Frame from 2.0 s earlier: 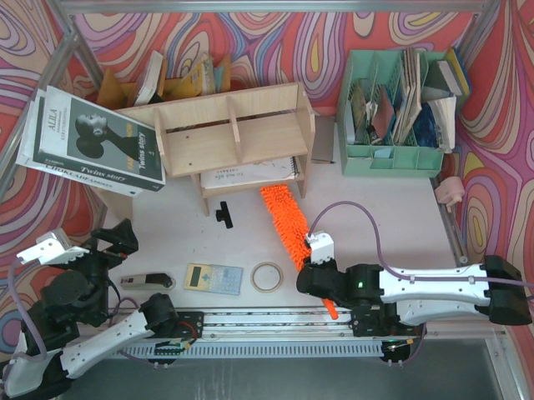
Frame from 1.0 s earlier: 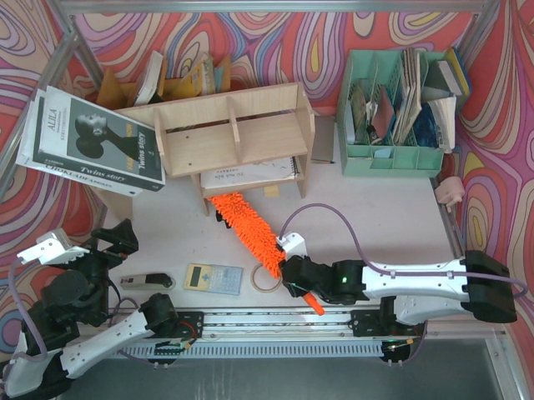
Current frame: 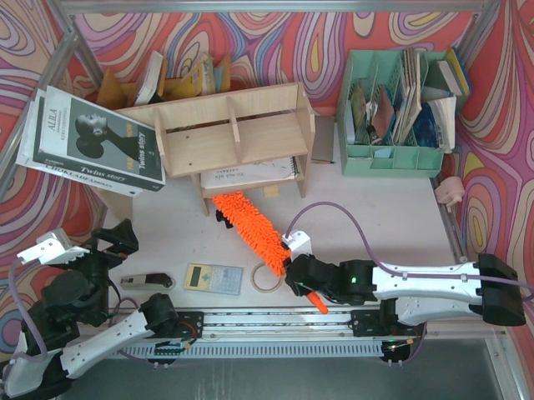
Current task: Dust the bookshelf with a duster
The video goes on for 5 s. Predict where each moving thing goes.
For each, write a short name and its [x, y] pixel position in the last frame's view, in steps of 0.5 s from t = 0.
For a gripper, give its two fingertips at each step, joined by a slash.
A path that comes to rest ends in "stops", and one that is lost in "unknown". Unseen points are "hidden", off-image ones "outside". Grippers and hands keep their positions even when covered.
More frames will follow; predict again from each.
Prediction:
orange duster: [259, 238] [259, 239] [258, 239] [257, 240] [256, 240] [276, 237] [262, 236] [278, 237] [274, 236] [278, 236] [291, 235]
robot's right gripper: [287, 281]/[293, 276] [289, 283]/[295, 279] [294, 284]/[300, 279] [290, 278]/[297, 274] [286, 284]/[291, 279] [296, 276]/[302, 273] [286, 280]/[292, 276] [304, 276]/[311, 273] [290, 279]/[296, 275] [310, 274]/[317, 271] [297, 273]/[304, 270]

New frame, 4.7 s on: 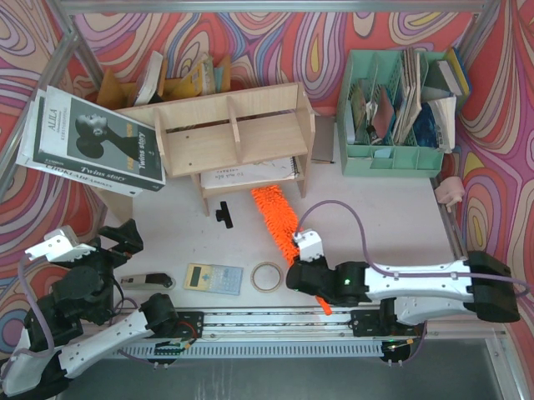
orange duster: [285, 236] [295, 235] [300, 235] [302, 235] [300, 237] [266, 237] [255, 239] [258, 238] [257, 239] [261, 238] [264, 236]
robot's right gripper: [302, 275]/[309, 272] [309, 272]/[316, 270] [298, 275]/[304, 272] [318, 274]/[326, 272] [313, 280]/[320, 278] [285, 279]/[291, 275] [285, 281]/[291, 277] [290, 283]/[296, 279] [286, 278]/[292, 273] [293, 279]/[299, 275] [293, 278]/[299, 274]

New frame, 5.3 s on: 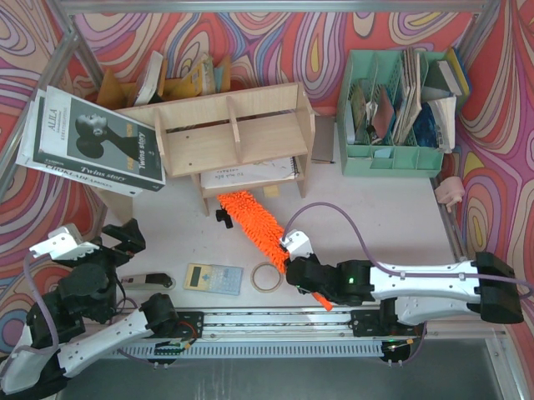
orange duster: [264, 236] [268, 238] [265, 239] [261, 241] [256, 245] [226, 259] [185, 253] [167, 229] [167, 235] [152, 216] [145, 206]
robot's left gripper: [103, 234]/[133, 219] [103, 234]/[133, 219] [103, 235]/[132, 220] [103, 235]/[132, 220] [102, 235]/[132, 219] [102, 235]/[132, 219] [100, 236]/[129, 221] [100, 236]/[129, 221] [108, 231]/[138, 219] [126, 222]/[157, 220] [123, 223]/[153, 219]
robot's right gripper: [293, 276]/[299, 271] [302, 281]/[308, 277] [307, 286]/[312, 280] [315, 285]/[320, 278] [315, 287]/[319, 280] [285, 289]/[288, 281] [252, 277]/[255, 269] [242, 257]/[245, 249] [235, 255]/[237, 246] [229, 235]/[231, 226] [231, 229]/[232, 220]

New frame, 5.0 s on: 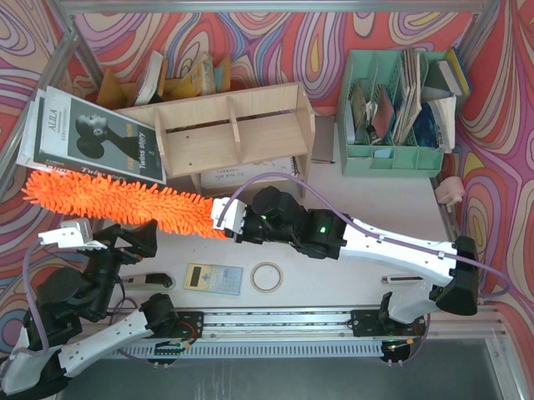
orange duster: [145, 207] [124, 194] [117, 187] [135, 168] [169, 145] [216, 124] [262, 119] [301, 115] [327, 121] [326, 163] [324, 189]
robot's right gripper: [231, 229]/[232, 220] [222, 219]/[224, 210] [222, 215]/[224, 206] [220, 204]/[224, 195] [234, 198]/[239, 190] [270, 181]/[276, 175] [303, 178]/[311, 173] [329, 183]/[337, 180] [339, 190]/[348, 187] [334, 219]/[342, 217] [333, 241]/[340, 239]

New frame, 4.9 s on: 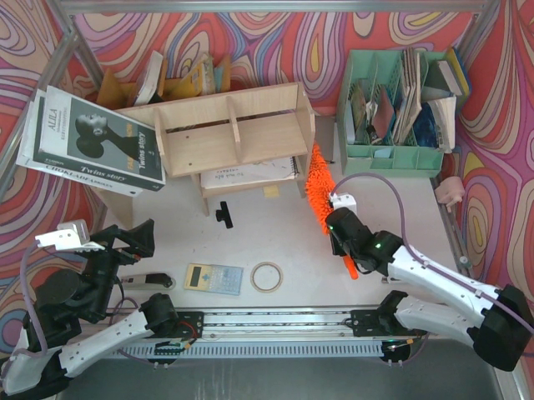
orange duster: [323, 193] [324, 183] [323, 190] [325, 167] [324, 185] [332, 141] [298, 147] [262, 154] [239, 160] [235, 164] [232, 171]
robot's left gripper: [120, 224]/[150, 219] [120, 224]/[151, 220] [119, 224]/[149, 219] [119, 224]/[149, 219] [123, 223]/[154, 218] [130, 222]/[163, 216] [125, 222]/[158, 212] [155, 193]/[184, 181] [179, 156]/[204, 140] [204, 143]/[217, 131] [203, 148]/[203, 147]
robot's right gripper: [333, 241]/[340, 240] [332, 219]/[340, 218] [332, 245]/[339, 243] [328, 224]/[335, 222] [331, 241]/[338, 239] [338, 206]/[346, 205] [322, 209]/[328, 203] [302, 223]/[307, 217] [300, 227]/[304, 220] stops

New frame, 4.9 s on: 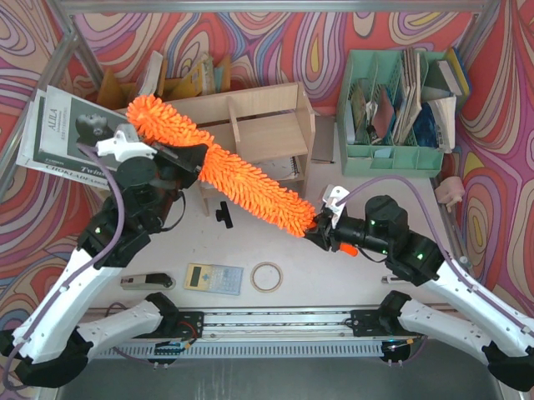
orange duster: [231, 170] [238, 179] [248, 193] [265, 214] [265, 232] [250, 240] [236, 238] [234, 236] [234, 235] [237, 238] [239, 238]
robot's left gripper: [204, 146]/[204, 145] [205, 161]/[205, 161] [219, 170]/[220, 168] [238, 195]/[240, 192] [233, 217]/[234, 214] [215, 229]/[216, 226] [203, 226]/[203, 223] [203, 224]/[203, 221] [201, 225]/[201, 221] [197, 238]/[199, 214] [181, 234]/[199, 212]
robot's right gripper: [300, 231]/[304, 223] [307, 236]/[310, 228] [322, 241]/[325, 233] [341, 251]/[345, 242] [335, 258]/[339, 249] [312, 265]/[316, 257] [295, 263]/[299, 256] [282, 251]/[294, 230] [279, 238]/[295, 215] [286, 231]/[306, 210] [292, 222]/[316, 204]

